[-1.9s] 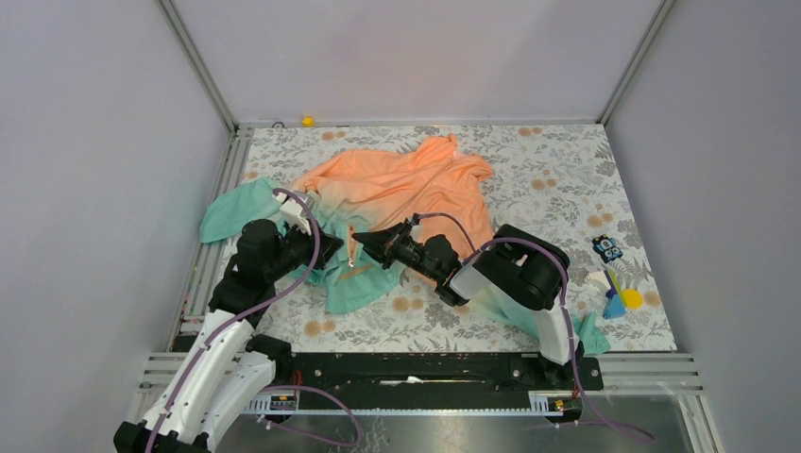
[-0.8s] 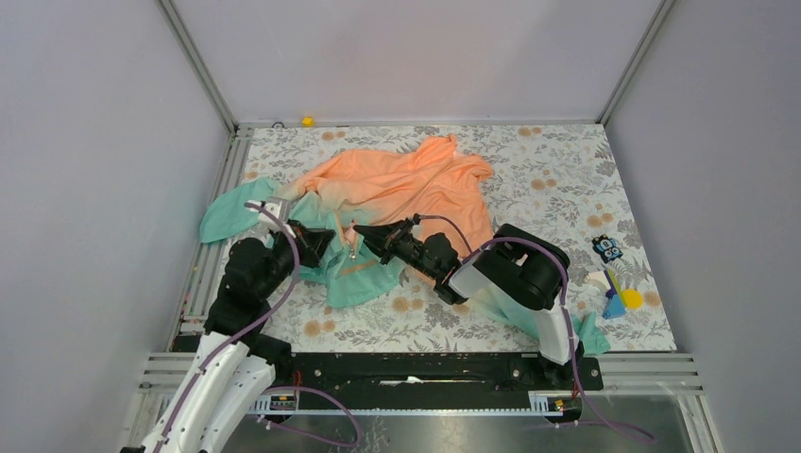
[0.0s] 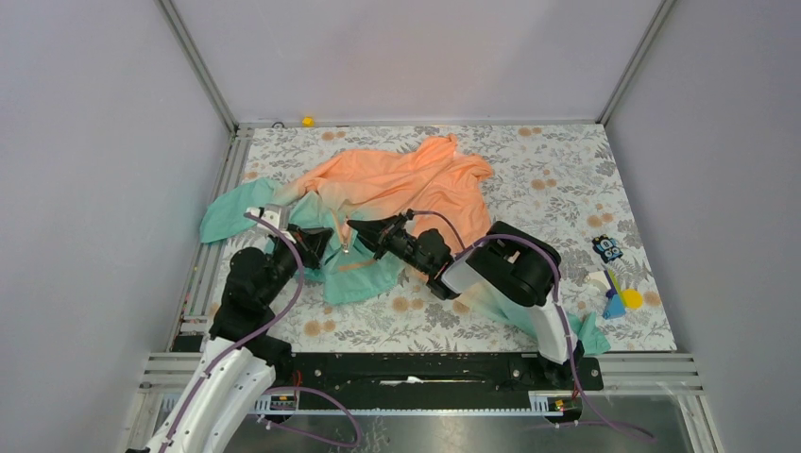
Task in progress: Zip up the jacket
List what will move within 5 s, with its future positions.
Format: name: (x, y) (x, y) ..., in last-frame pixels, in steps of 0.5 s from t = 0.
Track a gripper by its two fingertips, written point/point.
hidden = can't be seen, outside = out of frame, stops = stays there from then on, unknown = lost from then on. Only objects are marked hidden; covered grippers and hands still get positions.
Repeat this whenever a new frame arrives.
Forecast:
robot's left gripper: (330, 227)/(330, 227) (329, 226)/(330, 226) (329, 226)/(329, 226) (330, 226)/(331, 226) (330, 226)/(330, 227) (329, 226)/(329, 226) (331, 227)/(331, 227) (335, 230)/(336, 230) (337, 234)/(338, 234) (340, 236)/(340, 236) (332, 237)/(344, 238)

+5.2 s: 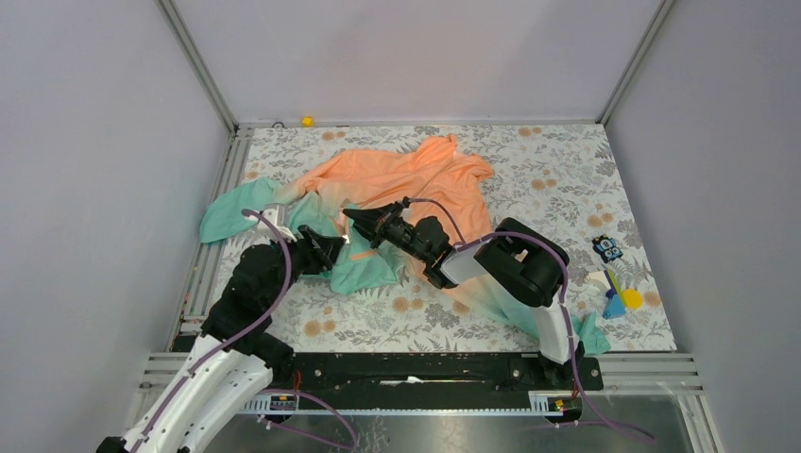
robot's left gripper: (327, 239)/(342, 237) (326, 250)/(333, 242) (333, 245)/(338, 239) (334, 248)/(339, 241) (337, 246)/(340, 242) (341, 245)/(341, 245) (340, 249)/(340, 249) (337, 272)/(338, 272) (339, 291)/(339, 291) stops
robot's right gripper: (343, 212)/(343, 212) (343, 211)/(343, 211) (343, 213)/(343, 213) (344, 213)/(344, 213) (343, 213)/(343, 213) (340, 210)/(340, 210) (329, 217)/(329, 217) (352, 244)/(354, 262) (357, 306)/(374, 282) (363, 324)/(365, 296) (345, 315)/(348, 293)

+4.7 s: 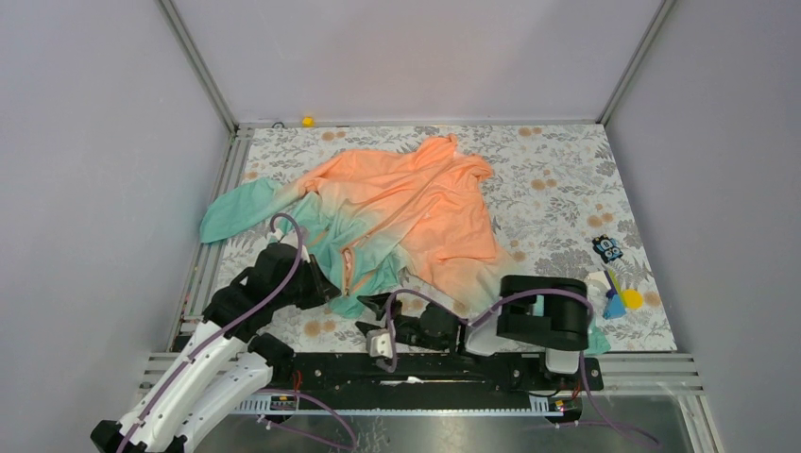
robot's right gripper: (354, 322)/(356, 299) (342, 306)/(346, 285) (343, 299)/(346, 286) (344, 300)/(348, 286) (344, 296)/(349, 282) (348, 297)/(352, 283) (347, 296)/(351, 283) (345, 297)/(349, 285) stops

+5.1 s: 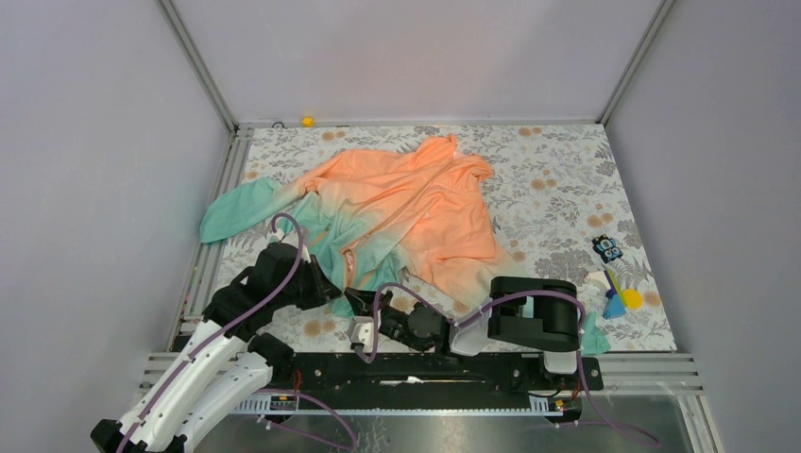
robot's left gripper: (339, 292)/(340, 292) (340, 294)/(341, 294) (329, 294)/(335, 293) (326, 297)/(339, 292) (334, 293)/(335, 293) (327, 297)/(328, 297) (304, 302)/(305, 302) (268, 288)/(269, 287) (260, 292)/(261, 292) (272, 289)/(273, 288) (266, 294)/(294, 287)
robot's right gripper: (344, 289)/(344, 289) (345, 285)/(345, 285) (339, 284)/(339, 284) (338, 284)/(338, 284) (339, 284)/(339, 284) (332, 285)/(332, 285) (328, 261)/(328, 261) (362, 218)/(362, 218) (424, 170)/(424, 170) (455, 149)/(455, 149) (459, 162)/(489, 153)

